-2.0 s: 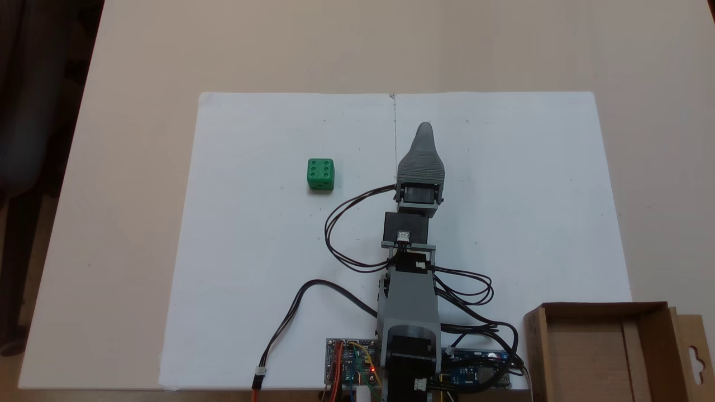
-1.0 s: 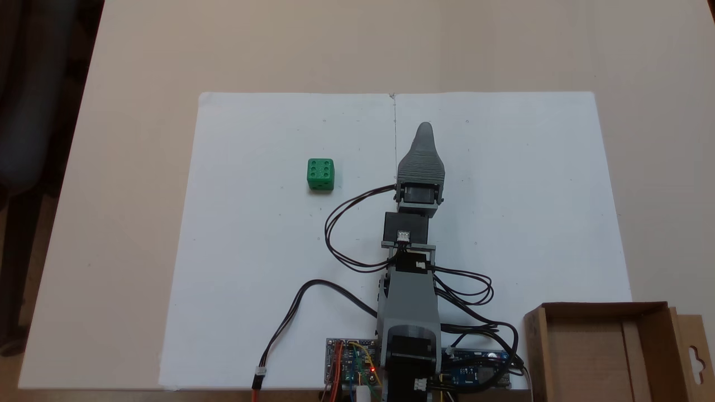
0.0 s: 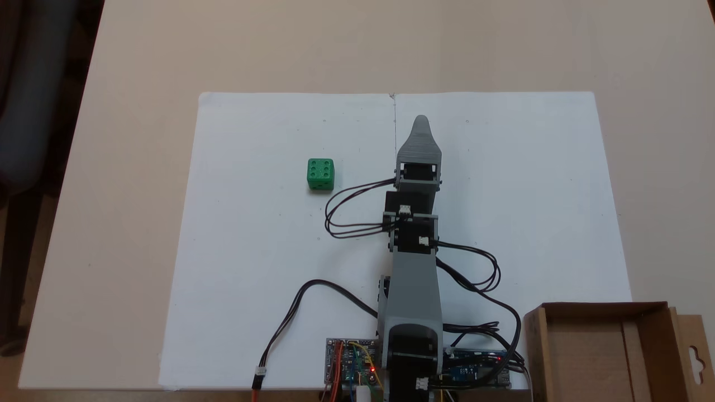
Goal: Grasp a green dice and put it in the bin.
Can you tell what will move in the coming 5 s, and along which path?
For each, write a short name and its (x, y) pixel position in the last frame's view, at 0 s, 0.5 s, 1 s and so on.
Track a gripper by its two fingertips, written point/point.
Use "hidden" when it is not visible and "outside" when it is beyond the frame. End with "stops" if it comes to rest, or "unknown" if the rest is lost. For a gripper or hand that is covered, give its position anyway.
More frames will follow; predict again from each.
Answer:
gripper: (420, 99)/(414, 123) (407, 84)/(398, 121) (367, 118)/(357, 160) (358, 92)/(347, 133) (330, 86)/(318, 128) (307, 108)/(299, 147) (313, 100)/(303, 139) (310, 105)/(301, 143) (311, 116)/(303, 153) (301, 115)/(295, 153) (302, 121)/(295, 157)

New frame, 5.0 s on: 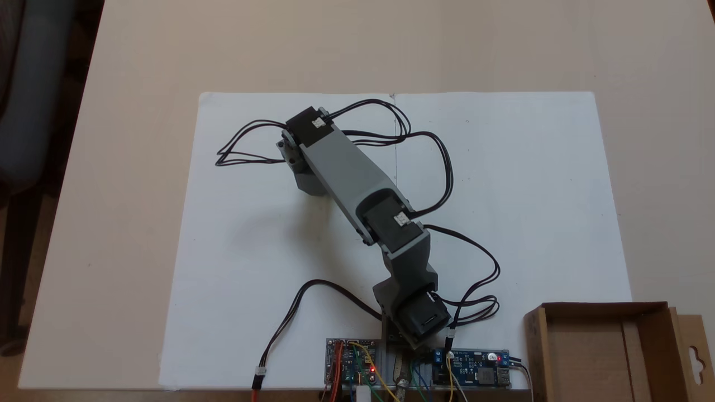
gripper: (302, 121)/(295, 157) (310, 125)/(302, 160) (306, 136)/(300, 169) (306, 138)/(300, 171) (307, 144)/(302, 169) (305, 151)/(302, 169) (381, 91)/(371, 108) (577, 94)/(560, 112) (704, 265)/(675, 271) (713, 349)/(682, 349) outside/(663, 351)

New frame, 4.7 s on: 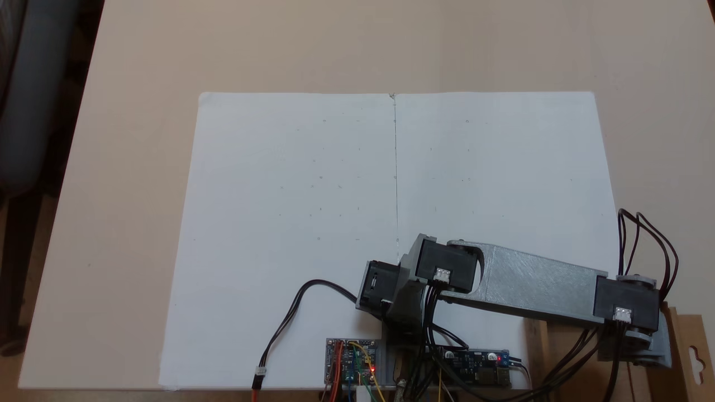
gripper: (708, 352)/(677, 352) outside/(664, 350) outside/(664, 212) outside/(537, 27) (418, 35)/(414, 75) (412, 53)/(408, 83) (414, 101)/(410, 119) (414, 130)/(411, 135) (416, 140)/(413, 134) stops

